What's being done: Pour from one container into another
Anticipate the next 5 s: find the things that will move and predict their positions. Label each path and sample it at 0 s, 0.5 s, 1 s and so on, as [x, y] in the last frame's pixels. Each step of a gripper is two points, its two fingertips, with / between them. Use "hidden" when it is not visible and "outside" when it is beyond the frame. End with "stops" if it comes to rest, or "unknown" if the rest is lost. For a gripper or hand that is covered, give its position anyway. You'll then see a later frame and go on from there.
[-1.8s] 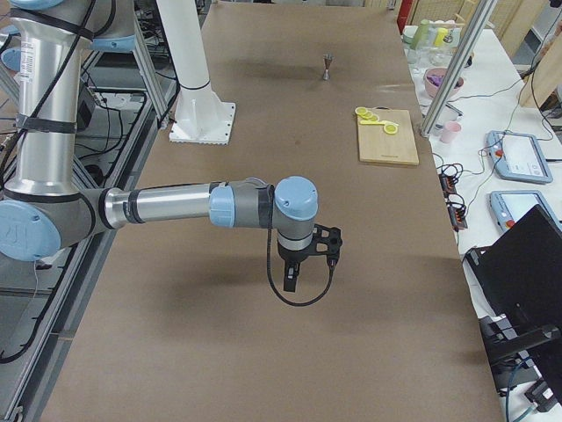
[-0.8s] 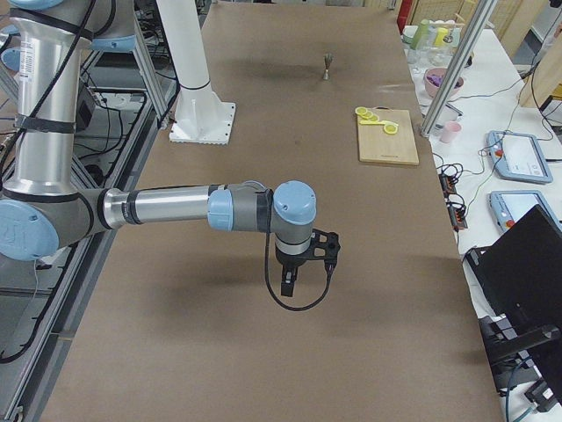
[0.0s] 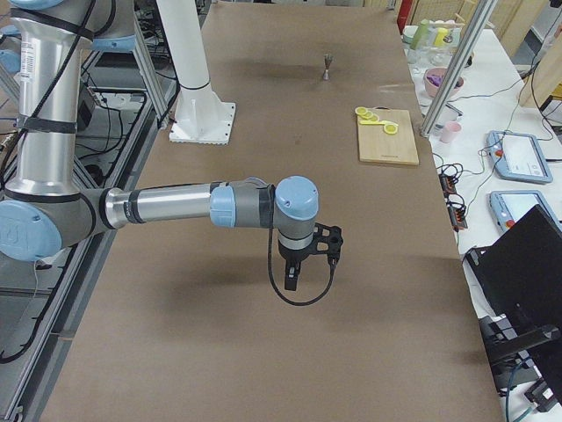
robot's left gripper: outside/[304, 3] outside/[305, 3] outside/[306, 2] outside/[307, 2] outside/[310, 3] [304, 11]/[307, 18] [293, 20]/[295, 26] [288, 25]/[290, 31] [291, 23]/[293, 29] [296, 23]/[296, 29] [305, 29]/[305, 38]
robot's right gripper: [296, 255]/[292, 285] [297, 251]/[294, 282] [297, 245]/[295, 274] [291, 232]/[290, 260] [285, 225]/[285, 252] [284, 217]/[286, 243] [282, 218]/[287, 244] [279, 217]/[286, 242] [278, 213]/[286, 237] [278, 212]/[289, 234] [283, 210]/[297, 229]

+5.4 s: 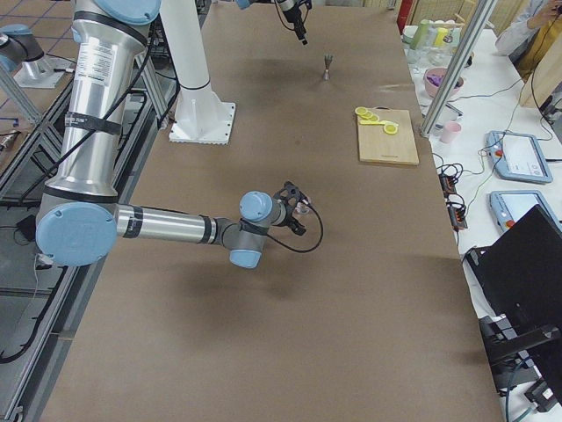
robot's left gripper: [305, 35]/[306, 45] [308, 43]/[309, 54] [313, 49]/[313, 59] [312, 54]/[313, 64] [312, 61]/[312, 71] [314, 62]/[315, 72] [319, 58]/[321, 69] [324, 61]/[326, 72] [326, 62]/[329, 72] stops
robot's right gripper: [285, 211]/[302, 228] [289, 210]/[308, 224] [291, 210]/[311, 223] [292, 207]/[312, 219] [293, 199]/[314, 209] [286, 202]/[307, 212] [284, 205]/[305, 216] [287, 202]/[308, 213] [284, 201]/[306, 211] [287, 195]/[309, 204] [290, 197]/[313, 205]

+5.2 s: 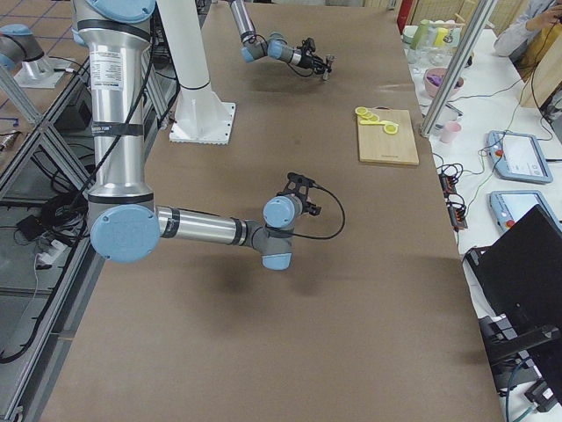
metal jigger: [328, 67] [336, 58] [338, 60] [339, 63] [337, 67] [336, 67] [338, 65] [337, 66] [333, 70] [331, 70] [334, 66]
robot's left gripper: [330, 68]/[331, 72] [338, 61]/[339, 63] [342, 60]/[342, 63] [343, 67]/[342, 69] [339, 72]/[337, 74] [339, 72]/[337, 74] [341, 69]/[340, 71] [338, 73]/[336, 74] [332, 75]/[329, 77] [335, 75]/[332, 77] [337, 70]/[334, 71]
robot's right gripper: [292, 197]/[314, 206] [293, 202]/[315, 210] [298, 202]/[319, 209] [299, 200]/[320, 207] [297, 200]/[319, 207] [296, 201]/[317, 207] [298, 202]/[315, 207] [300, 201]/[314, 206] [301, 201]/[315, 205] [302, 198]/[314, 202] [307, 185]/[319, 189]

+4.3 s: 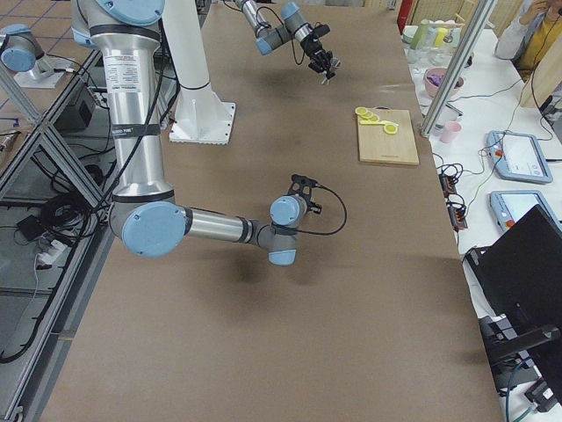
metal jigger: [330, 72] [332, 68] [335, 64] [335, 65] [335, 69] [334, 72] [333, 78] [332, 84] [317, 95] hidden hidden
robot's left gripper: [334, 77]/[331, 78] [337, 71]/[334, 73] [337, 70]/[334, 72] [337, 71]/[334, 73] [337, 74]/[334, 76] [338, 78]/[335, 80] [340, 84]/[337, 85] [336, 89]/[333, 90] [319, 102]/[315, 103] [313, 105]/[309, 106] [313, 103]/[309, 105]
robot's right gripper: [302, 201]/[314, 204] [304, 193]/[316, 196] [310, 178]/[322, 182] [320, 160]/[332, 164] [325, 142]/[338, 145] [327, 133]/[340, 137] [327, 130]/[340, 134] [327, 130]/[340, 133] [327, 130]/[340, 133] [327, 128]/[340, 131] [323, 125]/[337, 127]

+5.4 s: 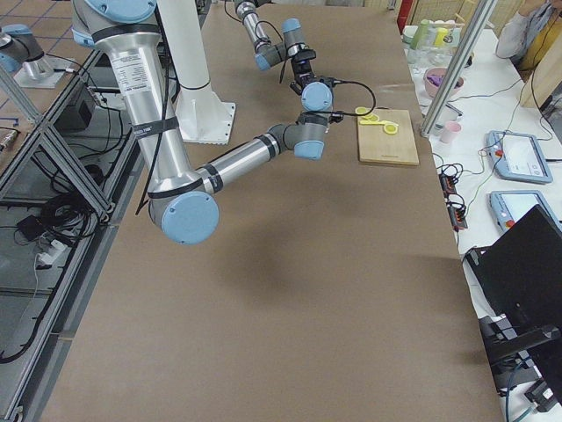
robot's right gripper: [317, 121]/[330, 122] [306, 112]/[319, 110] [301, 104]/[313, 102] [300, 102]/[312, 100] [301, 102]/[313, 100] [302, 101]/[314, 98] [302, 99]/[314, 97] [302, 96]/[313, 93] stops

